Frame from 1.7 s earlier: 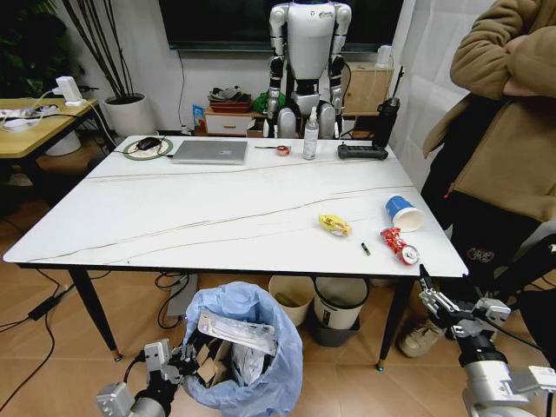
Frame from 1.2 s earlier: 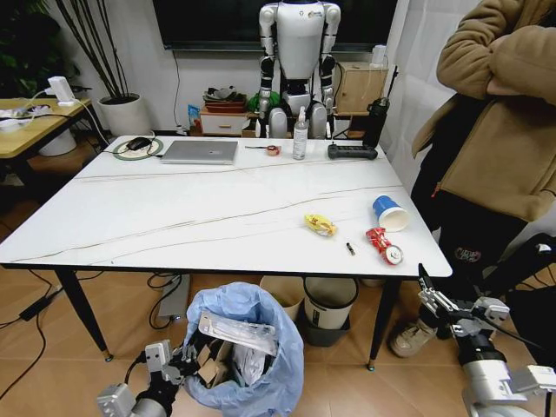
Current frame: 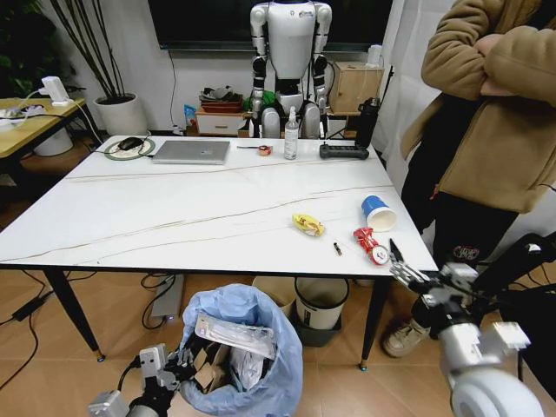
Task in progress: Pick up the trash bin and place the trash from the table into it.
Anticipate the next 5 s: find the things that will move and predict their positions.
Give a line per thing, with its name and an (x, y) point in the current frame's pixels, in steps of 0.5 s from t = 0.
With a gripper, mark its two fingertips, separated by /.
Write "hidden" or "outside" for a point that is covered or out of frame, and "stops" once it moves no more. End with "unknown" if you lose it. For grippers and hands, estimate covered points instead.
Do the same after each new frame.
yellow snack wrapper: (308, 225) (308, 225) (308, 225) (308, 225) (308, 225) (308, 224) (297, 219) (251, 260) (234, 300) (248, 297) (247, 316)
robot's left gripper: (193, 335)/(193, 335) (190, 342)/(191, 342) (185, 347)/(185, 346) (185, 345)/(185, 345) (184, 343)/(184, 343) (184, 342)/(184, 342) (185, 340)/(185, 340) (184, 336)/(184, 336) (184, 334)/(184, 334) stops
robot's right gripper: (432, 246)/(394, 243) (386, 215)/(354, 218) (354, 220)/(325, 231) (337, 218)/(310, 228) (325, 223)/(300, 233) (317, 227)/(307, 231) (310, 226)/(310, 227) (251, 276)/(250, 276) (234, 314)/(231, 317) (281, 253)/(262, 265) (309, 245)/(279, 259)

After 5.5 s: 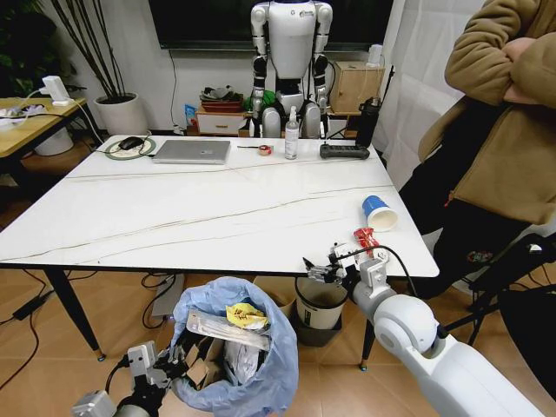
small black battery: (338, 248) (338, 248) (335, 249) (314, 247) hidden hidden hidden hidden hidden hidden hidden
robot's right gripper: (336, 249)/(308, 260) (344, 248)/(323, 255) (334, 254)/(329, 256) (319, 252)/(319, 252) (247, 289)/(247, 289) (250, 299)/(239, 310) (298, 246)/(269, 263) (380, 236)/(346, 242) (386, 244)/(354, 248) (388, 247)/(358, 250) (378, 249)/(364, 251)

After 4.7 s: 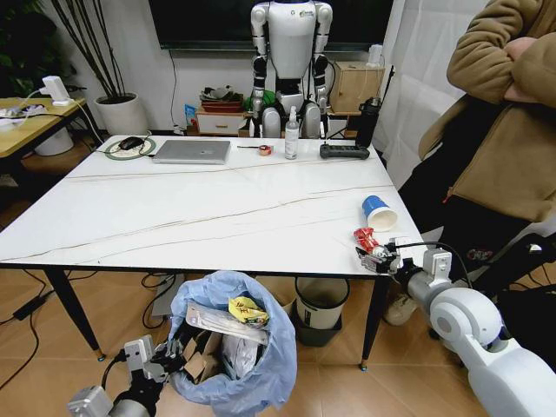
crushed red can: (372, 246) (369, 245) (341, 239) (296, 229) (233, 280) (229, 295) (232, 298) (235, 300) stops
robot's right gripper: (384, 248)/(360, 250) (377, 251)/(364, 253) (370, 242)/(357, 243) (306, 235)/(294, 240) (246, 283)/(233, 294) (243, 297)/(230, 309) (251, 294)/(239, 306) (257, 292)/(232, 316) (284, 245)/(254, 263) (374, 226)/(343, 228) (381, 221)/(351, 221)

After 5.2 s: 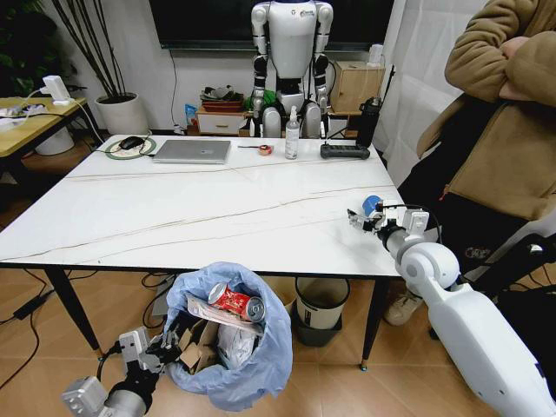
trash bin with blue liner: (228, 335) (228, 335) (228, 335) (227, 337) (222, 336) stops
blue paper cup: (379, 214) (378, 212) (372, 208) (308, 195) (229, 276) (194, 320) (195, 321) (202, 329) (212, 329) (217, 327) (219, 327)
robot's left gripper: (179, 317)/(179, 317) (178, 316)/(179, 316) (178, 316)/(178, 316) (178, 318)/(178, 318) (174, 319)/(174, 319) (168, 316)/(169, 316) stops
robot's right gripper: (377, 212)/(351, 212) (370, 212)/(361, 211) (364, 213)/(364, 213) (299, 203)/(299, 203) (216, 303)/(216, 303) (203, 337)/(202, 337) (206, 339)/(206, 339) (211, 332)/(204, 340) (229, 320)/(208, 345) (248, 310)/(222, 341) (258, 303)/(233, 332)

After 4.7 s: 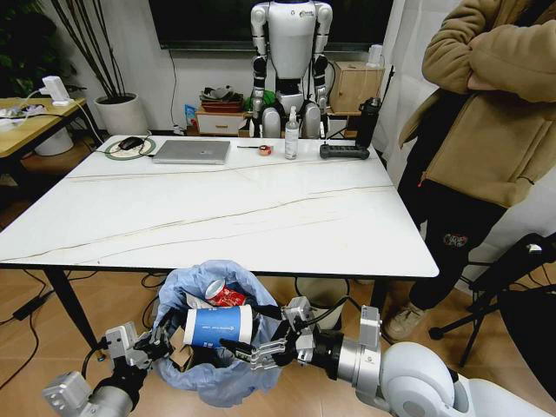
trash bin with blue liner: (220, 333) (221, 334) (221, 338) (223, 342) (226, 344) (230, 343) (231, 342) (232, 345) (229, 354) (226, 362) (223, 362)
crushed red can: (230, 298) (232, 298) (233, 302) (235, 307) (240, 310) (243, 309) (245, 309) (244, 312) (241, 322) (238, 332) (235, 332)
blue paper cup: (219, 327) (219, 329) (220, 333) (222, 338) (227, 342) (230, 342) (231, 342) (232, 344) (230, 352) (227, 361) (225, 361)
robot's left gripper: (169, 313)/(169, 313) (171, 313)/(171, 313) (173, 316)/(173, 316) (172, 323)/(173, 323) (180, 316)/(181, 316) (185, 315)/(185, 315) (187, 316)/(187, 316) (187, 319)/(187, 319) (189, 329)/(189, 329) (183, 344)/(183, 344) (183, 350)/(183, 349)
robot's right gripper: (252, 311)/(227, 341) (261, 299)/(236, 328) (293, 248)/(264, 263) (380, 271)/(348, 274) (441, 275)/(402, 274) (450, 278)/(410, 275) stops

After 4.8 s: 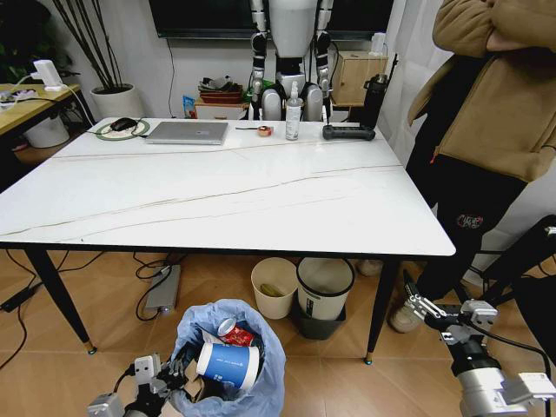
trash bin with blue liner: (227, 364) (218, 358) (210, 355) (203, 359) (197, 363) (194, 363) (194, 362) (191, 363) (189, 363) stops
crushed red can: (238, 334) (229, 329) (221, 325) (213, 331) (206, 336) (203, 337) (202, 337) (201, 338) (199, 339) stops
blue paper cup: (228, 364) (220, 356) (212, 350) (206, 354) (200, 357) (198, 358) (197, 357) (195, 358) (193, 359) stops
robot's left gripper: (184, 348)/(184, 347) (176, 343)/(176, 343) (170, 335)/(170, 335) (163, 343)/(163, 343) (161, 348)/(161, 348) (157, 349)/(157, 348) (158, 349)/(158, 349) (153, 351)/(155, 351) (151, 353)/(155, 352) (128, 360)/(149, 353) (131, 317)/(171, 318)

